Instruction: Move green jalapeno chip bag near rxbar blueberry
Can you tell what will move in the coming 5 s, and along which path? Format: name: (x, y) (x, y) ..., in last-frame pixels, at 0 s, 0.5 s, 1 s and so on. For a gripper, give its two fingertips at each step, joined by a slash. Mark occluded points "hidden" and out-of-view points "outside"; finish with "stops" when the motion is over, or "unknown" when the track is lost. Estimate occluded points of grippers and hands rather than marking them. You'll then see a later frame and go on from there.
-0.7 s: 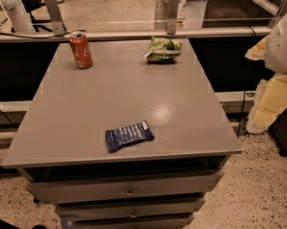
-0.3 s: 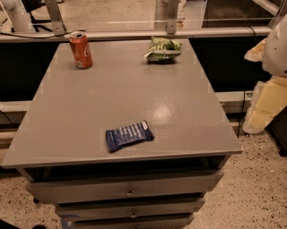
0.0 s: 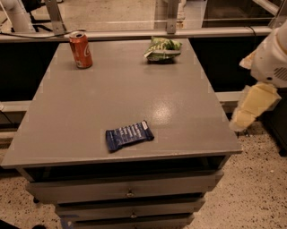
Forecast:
green jalapeno chip bag: (163, 50) (163, 50) (163, 50) (163, 50) (163, 50) (160, 50) (153, 50) (154, 49) (157, 51) (159, 58) (161, 71)
robot gripper with yellow fingers: (234, 128)/(241, 64) (212, 103)/(231, 55) (193, 81)/(220, 45) (178, 63)/(208, 38) (163, 59)/(192, 37) (152, 58)/(176, 39) (152, 55)/(162, 42) (158, 49)/(163, 42) (161, 48)/(164, 43) (163, 52)/(166, 47) (167, 64)/(169, 58)

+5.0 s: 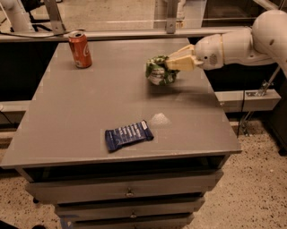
green jalapeno chip bag: (161, 71) (160, 85) (159, 100) (158, 113) (158, 118) (160, 118) (160, 118) (162, 119) stops
robot gripper with yellow fingers: (167, 64)/(169, 58) (167, 78)/(169, 71) (166, 93)/(170, 85) (165, 107)/(168, 98) (167, 114)/(169, 105) (170, 114)/(172, 104) (170, 116)/(173, 105) (174, 120)/(173, 102) (189, 128)/(174, 90) (209, 122)/(198, 73) (235, 113)/(232, 56)

